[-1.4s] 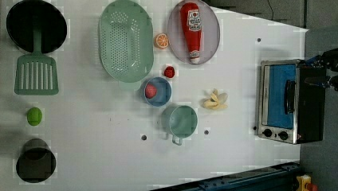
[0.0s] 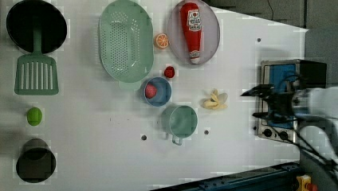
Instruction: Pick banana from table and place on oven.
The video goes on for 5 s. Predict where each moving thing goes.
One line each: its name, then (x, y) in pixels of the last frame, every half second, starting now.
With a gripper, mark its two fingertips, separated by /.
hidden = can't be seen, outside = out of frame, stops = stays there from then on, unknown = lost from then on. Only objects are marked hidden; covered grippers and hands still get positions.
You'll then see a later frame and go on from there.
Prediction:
peeled toy banana: (215, 101) (215, 102) (215, 103) (226, 101) (244, 99) (312, 84) (332, 88) (332, 96) (331, 104) (318, 109) (315, 109)
black robot gripper: (240, 95)/(252, 114) (229, 98)/(239, 112) (217, 100)/(225, 110) (223, 99)/(230, 107) (240, 95)/(248, 103) (309, 81)/(317, 93) (332, 83)/(336, 96) (330, 91)/(336, 104) (328, 100)/(336, 112) (327, 98)/(336, 113) (313, 86)/(325, 99)

